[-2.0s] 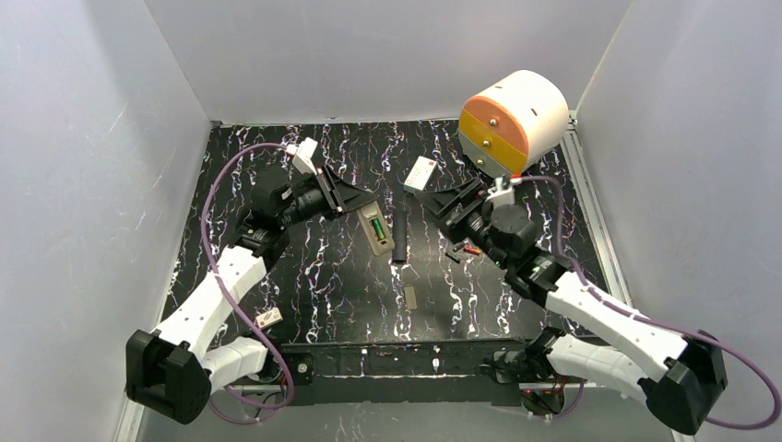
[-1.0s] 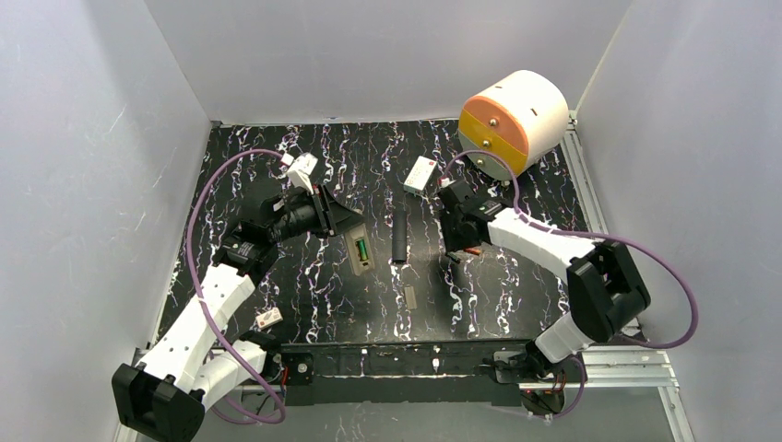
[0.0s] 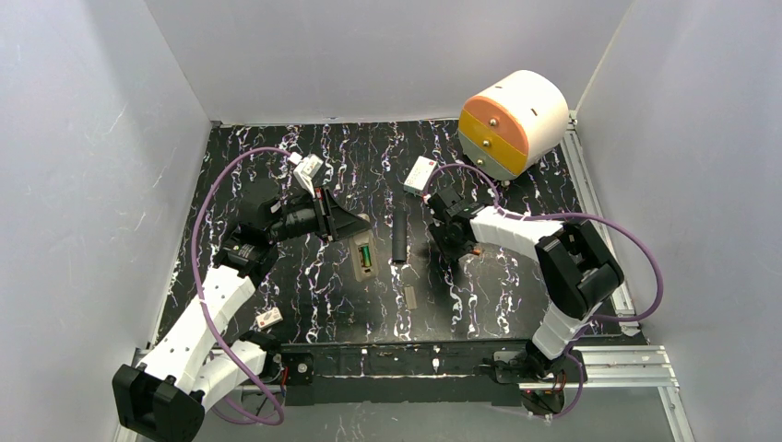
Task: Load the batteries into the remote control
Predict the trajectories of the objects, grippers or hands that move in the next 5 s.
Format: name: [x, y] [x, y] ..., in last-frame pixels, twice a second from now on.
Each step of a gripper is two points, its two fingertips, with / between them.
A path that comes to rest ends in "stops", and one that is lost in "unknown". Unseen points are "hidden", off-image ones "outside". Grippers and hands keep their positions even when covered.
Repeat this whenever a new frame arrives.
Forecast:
grey remote control: [363, 253] [363, 248] [369, 238] [380, 237] [389, 236] [392, 236] [392, 236] [391, 225] [388, 205] [386, 186] [385, 181]
black and green battery: hidden hidden hidden hidden hidden hidden [396, 236] [394, 224] [392, 204] [389, 184] [389, 178]
robot's left gripper: [368, 224]/[370, 224] [366, 219]/[368, 219] [366, 211]/[369, 209] [375, 206]/[377, 204] [390, 211]/[391, 208] [393, 209]/[394, 207] [393, 210]/[394, 207] [393, 207]/[393, 204] [386, 182]/[386, 178] [377, 162]/[375, 158] [375, 160]/[372, 156]
robot's right gripper: [446, 260]/[456, 256] [449, 257]/[451, 256] [397, 218]/[400, 218] [387, 224]/[388, 223] [398, 231]/[401, 231] [396, 239]/[399, 238] [392, 239]/[399, 237] [388, 220]/[400, 218] [407, 197]/[424, 200] [401, 187]/[401, 199] [402, 183]/[401, 195]

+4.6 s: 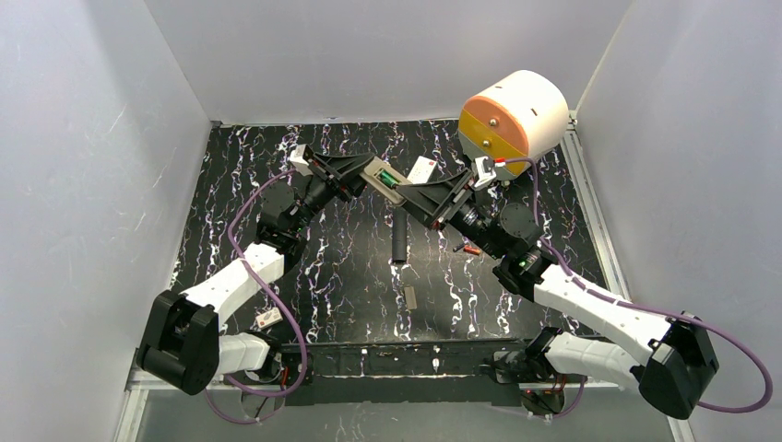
grey remote control: [385, 181] [385, 181] [386, 181] [388, 193] [391, 211] [391, 257] [410, 254] [404, 257] [399, 249] [395, 260] [398, 258]
black and green battery: [389, 178] [389, 178] [389, 179] [391, 191] [395, 211] [397, 257] hidden hidden [404, 250] [399, 263] [402, 261]
black battery: [458, 247] [458, 247] [458, 247] [458, 247] [458, 247] hidden hidden hidden [473, 255] stops
robot's left gripper: [376, 160]/[373, 156] [376, 161]/[373, 157] [377, 161]/[374, 157] [377, 171]/[375, 167] [380, 187]/[379, 183] [391, 237]/[394, 234] [410, 236]/[414, 233] [406, 238]/[411, 236] [400, 224]/[405, 223] [405, 235]/[408, 235] [408, 230]/[411, 231]
robot's right gripper: [401, 186]/[400, 197] [401, 184]/[401, 195] [400, 183]/[401, 194] [403, 182]/[405, 197] [401, 197]/[410, 210] [404, 242]/[427, 247] [424, 265]/[444, 271] [443, 246]/[463, 249] [463, 243]/[484, 248] [461, 234]/[477, 237] [457, 240]/[472, 241]

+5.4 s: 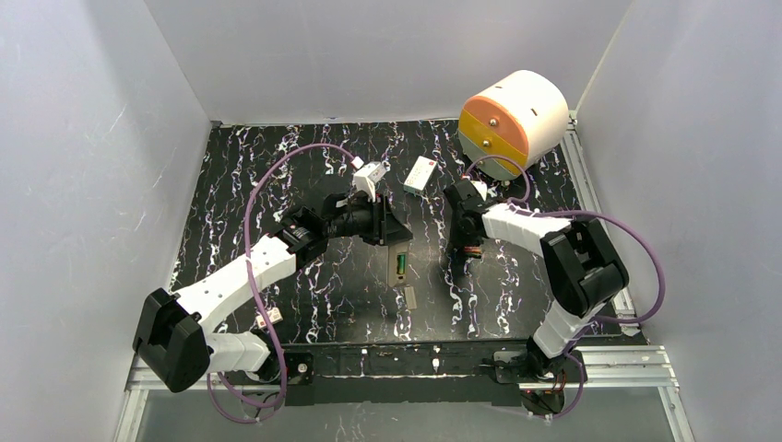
grey remote control: [398, 261] [388, 263] [378, 264] [366, 264] [348, 258] [336, 254] [336, 256] [336, 256] [350, 254] [369, 248] [384, 247]
black and green battery: [402, 264] [392, 265] [381, 266] [370, 266] [354, 259] [342, 254] [341, 256] [341, 256] [355, 255] [373, 250] [387, 247]
robot's left gripper: [408, 234]/[412, 235] [389, 229]/[393, 229] [373, 235]/[378, 235] [370, 236]/[375, 237] [342, 226]/[347, 225] [333, 224]/[338, 222] [333, 226]/[338, 224] [334, 228]/[339, 226] [340, 230]/[345, 228] [370, 220]/[373, 218] [384, 224]/[386, 222]
robot's right gripper: [455, 241]/[465, 242] [448, 249]/[451, 251] [443, 261]/[447, 264] [438, 250]/[455, 261] [436, 263]/[451, 249] [443, 268]/[451, 251] [436, 266]/[440, 255] [437, 269]/[441, 262] [437, 264]/[438, 263] [408, 239]/[409, 239] [397, 243]/[398, 243]

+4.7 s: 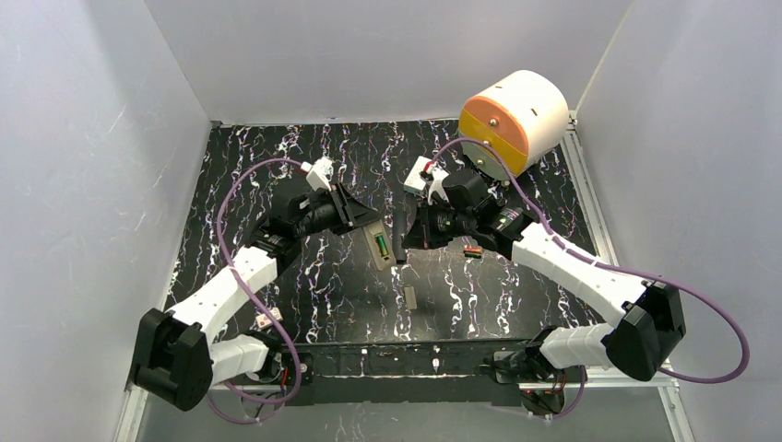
grey remote control: [379, 244] [386, 248] [389, 250] [391, 248] [393, 246] [395, 234] [396, 193] stops
black and green battery: [382, 245] [390, 248] [392, 250] [394, 248] [396, 245] [398, 233] [400, 193] stops
robot's left gripper: [378, 217]/[380, 215] [386, 222]/[388, 220] [390, 225]/[391, 223] [391, 226]/[392, 224] [391, 225]/[392, 223] [390, 211]/[390, 207] [389, 172]/[387, 168] stops
robot's right gripper: [404, 242]/[405, 242] [393, 247]/[395, 247] [393, 256]/[395, 255] [390, 257]/[396, 255] [387, 256]/[397, 253] [387, 210]/[410, 211] [412, 188]/[426, 197] [410, 186]/[415, 198] [404, 189]/[407, 198] stops

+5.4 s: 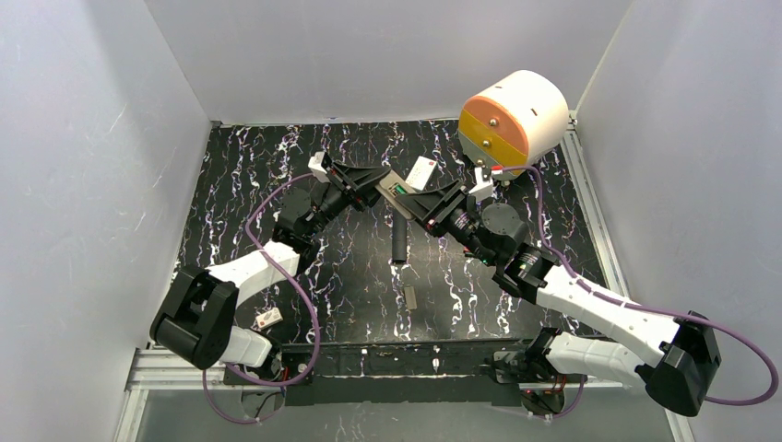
grey remote control: [398, 194] [398, 202] [398, 208] [396, 212] [393, 220] [392, 222] [395, 233] [395, 233] [377, 238] [346, 254] [332, 264]
black and green battery: [402, 193] [402, 202] [401, 208] [401, 208] hidden [395, 226] [397, 235] [397, 236] [381, 239] [352, 255] [338, 265]
robot's left gripper: [393, 175]/[391, 170] [392, 179]/[391, 176] [390, 182]/[389, 179] [390, 185]/[389, 182] [391, 190]/[391, 188] [395, 198]/[395, 197] [396, 201]/[395, 200] [395, 203]/[395, 202] [374, 208]/[375, 206] [334, 229]/[337, 227] [325, 239]/[329, 236]
robot's right gripper: [398, 195]/[402, 202] [394, 197]/[402, 209] [402, 209]/[405, 214] [399, 211]/[407, 219] [387, 216]/[402, 216] [381, 232]/[391, 227] [391, 229]/[397, 226] [390, 229]/[396, 227] [404, 228]/[426, 226] [410, 276]/[439, 274] [396, 286]/[420, 280]

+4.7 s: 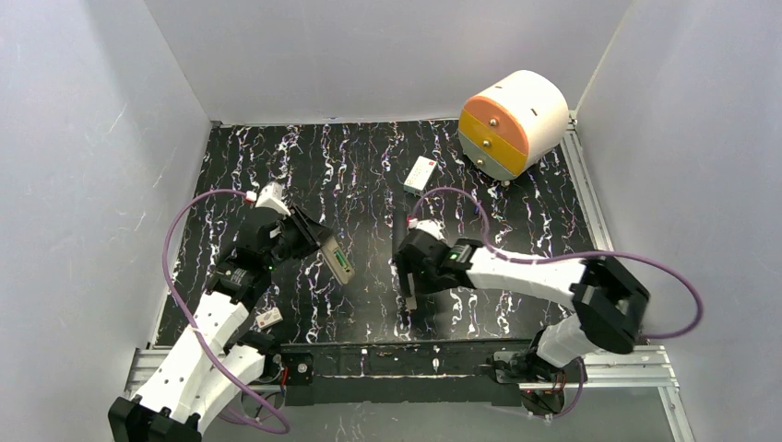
grey remote control: [336, 259] [330, 266] [326, 272] [323, 282] [328, 284] [330, 278] stops
black and green battery: [342, 260] [336, 267] [332, 273] [328, 283] [333, 286] [335, 280] stops
grey battery cover: [411, 297] [411, 297] [411, 297] [436, 291] [442, 290] [441, 288] [442, 290] [441, 297] [439, 305] [439, 306] hidden
robot's left gripper: [329, 233]/[332, 230] [324, 241]/[328, 238] [319, 245]/[323, 243] [316, 255]/[320, 253] [323, 256]/[327, 254] [326, 249]/[330, 248] stops
robot's right gripper: [404, 290]/[434, 284] [400, 289]/[422, 285] [406, 292]/[419, 292] [434, 283]/[441, 289] [445, 268]/[461, 292] [446, 249]/[464, 247] [441, 268]/[453, 264] [449, 284]/[462, 280] [450, 300]/[467, 294] [431, 310]/[453, 301] [437, 315]/[451, 309]

